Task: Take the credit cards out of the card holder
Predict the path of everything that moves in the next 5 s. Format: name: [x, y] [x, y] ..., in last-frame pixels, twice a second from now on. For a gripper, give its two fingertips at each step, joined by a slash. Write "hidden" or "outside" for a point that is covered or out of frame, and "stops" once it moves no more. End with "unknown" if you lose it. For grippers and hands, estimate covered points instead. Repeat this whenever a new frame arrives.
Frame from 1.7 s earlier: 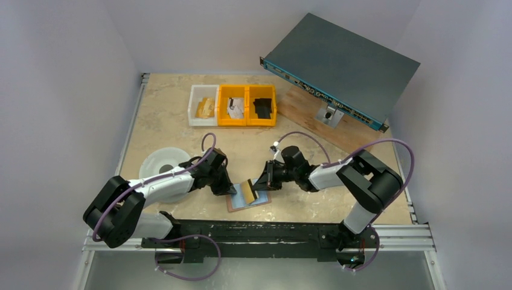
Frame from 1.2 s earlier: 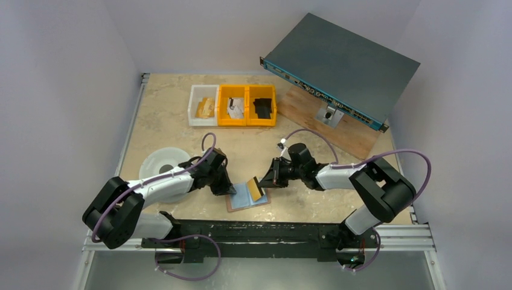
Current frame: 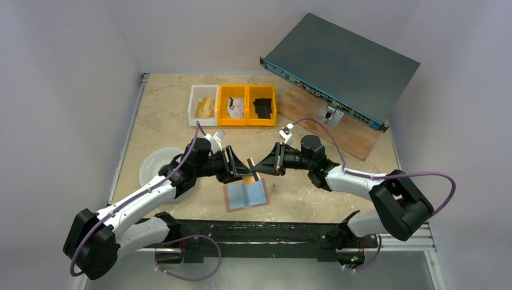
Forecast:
gold card with black stripe: [250, 171] [250, 172] [240, 167] [219, 137] [206, 114] [203, 106] stops
robot's left gripper: [246, 176]/[252, 172] [250, 172]/[250, 172] [240, 168]/[241, 168] [220, 137]/[220, 137] [204, 109]/[204, 108] [203, 101]/[204, 101] [197, 99]/[209, 98] [194, 100]/[210, 96] [195, 148]/[210, 143] [200, 178]/[215, 172] [200, 179]/[215, 173]
robot's right gripper: [253, 169]/[253, 169] [254, 170]/[256, 173] [258, 162]/[270, 167] [267, 162]/[282, 166] [271, 163]/[287, 166] [275, 163]/[292, 167] [277, 164]/[294, 168] [276, 165]/[294, 169] [257, 186]/[275, 184] [231, 194]/[247, 189] [231, 195]/[243, 192]

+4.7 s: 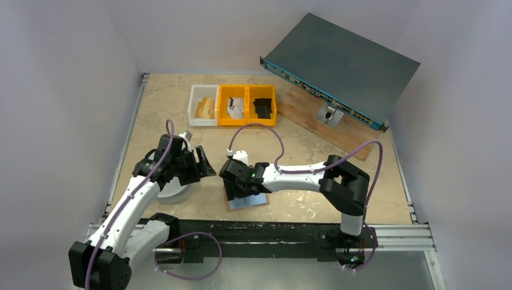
robot's left gripper: [200, 179]/[215, 173] [202, 179]/[216, 174] [210, 186]/[221, 181] [222, 194]/[230, 190] [226, 190]/[234, 186] [230, 186]/[238, 182] [232, 182]/[239, 179] [235, 186]/[241, 183] [239, 188]/[243, 185] [242, 190]/[246, 188] [251, 193]/[258, 191]
robot's right gripper: [230, 195]/[245, 191] [231, 195]/[242, 192] [238, 194]/[241, 193] [235, 193]/[238, 193] [235, 195]/[237, 195] [235, 195]/[237, 195] [235, 195]/[240, 195] [236, 195]/[243, 195] [235, 193]/[247, 193] [237, 191]/[250, 190] [245, 190]/[259, 188]

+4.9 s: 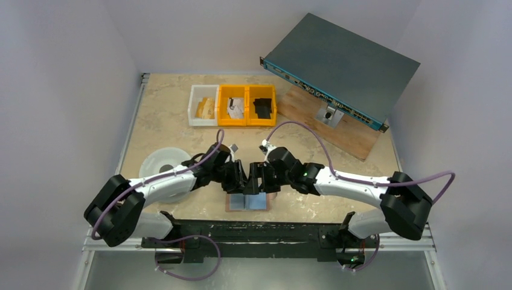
robot's left gripper: [248, 192]/[253, 190] [257, 198]/[265, 195] [241, 188]/[250, 184] [219, 182]/[229, 177] [216, 183]/[226, 178] [216, 186]/[226, 181] [229, 193]/[238, 189] [230, 190]/[241, 187] [240, 180]/[247, 178] [237, 183]/[242, 181] [233, 188]/[239, 186]
robot's right gripper: [244, 191]/[257, 189] [250, 190]/[262, 189] [237, 185]/[248, 183] [234, 194]/[245, 191] [234, 200]/[246, 196] [239, 198]/[245, 196] stops

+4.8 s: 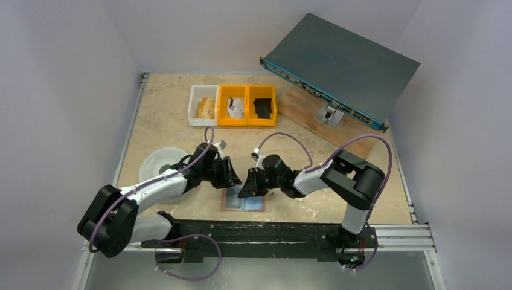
robot's left gripper: [235, 185]/[241, 183] [234, 188]/[240, 186] [237, 187]/[238, 187] [235, 190]/[238, 189] [246, 190]/[253, 187] [249, 188]/[257, 184] [246, 185]/[256, 181] [223, 174]/[234, 168] [215, 178]/[227, 171] [215, 178]/[226, 171] [219, 182]/[229, 176]
robot's right gripper: [239, 196]/[241, 196] [239, 196]/[241, 196] [237, 196]/[242, 195] [243, 190]/[251, 189] [251, 184]/[260, 183] [256, 187]/[265, 185] [246, 192]/[256, 189] [233, 199]/[243, 194] [236, 205]/[246, 199] [235, 205]/[244, 201] [238, 202]/[240, 201]

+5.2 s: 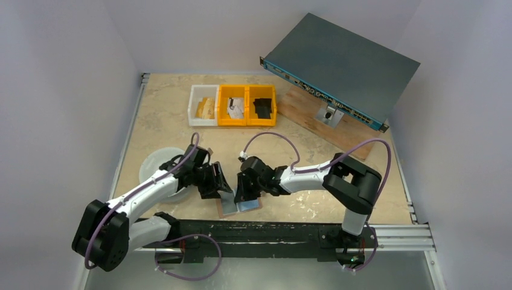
black card: [229, 203] [225, 203] [225, 203] [226, 203] [227, 201] [229, 199] [233, 197] [239, 196] stops
robot's left gripper: [221, 196]/[231, 190] [217, 198]/[228, 193] [215, 202]/[226, 197] [222, 201]/[228, 198] [227, 198]/[227, 198] [225, 194]/[231, 192] [229, 193]/[237, 190] [234, 194]/[241, 191] [229, 194]/[238, 190] [225, 184]/[235, 181] [228, 200]/[234, 198]
robot's right gripper: [236, 202]/[237, 201] [233, 202]/[233, 202] [233, 202]/[233, 202] [233, 202]/[233, 202] [233, 201]/[237, 201] [237, 200]/[244, 200] [239, 198]/[248, 197] [241, 197]/[249, 197] [246, 200]/[249, 200] stops

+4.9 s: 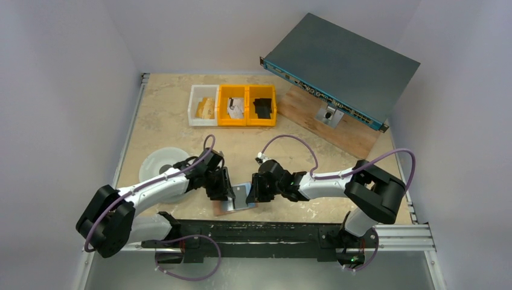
black card: [240, 196] [239, 197] [238, 196] [237, 196] [238, 197] [237, 197] [236, 197] [232, 198] [227, 197] [221, 193] [224, 187]
robot's left gripper: [228, 198]/[235, 196] [233, 198]/[235, 196] [232, 196]/[233, 196] [230, 196]/[231, 196] [227, 197]/[229, 197] [231, 197]/[232, 196] [229, 196]/[230, 196] [224, 197]/[225, 197] [220, 196]/[221, 196] [215, 189]/[216, 189] [217, 186]/[218, 185]
robot's right gripper: [246, 200]/[249, 200] [247, 200]/[249, 200] [247, 200]/[248, 200] [247, 199]/[248, 199] [247, 199]/[248, 199] [246, 199]/[248, 199] [247, 199]/[248, 199] [247, 199]/[248, 199] [247, 199]/[248, 199] [248, 198]/[249, 198] [243, 189]/[252, 190]

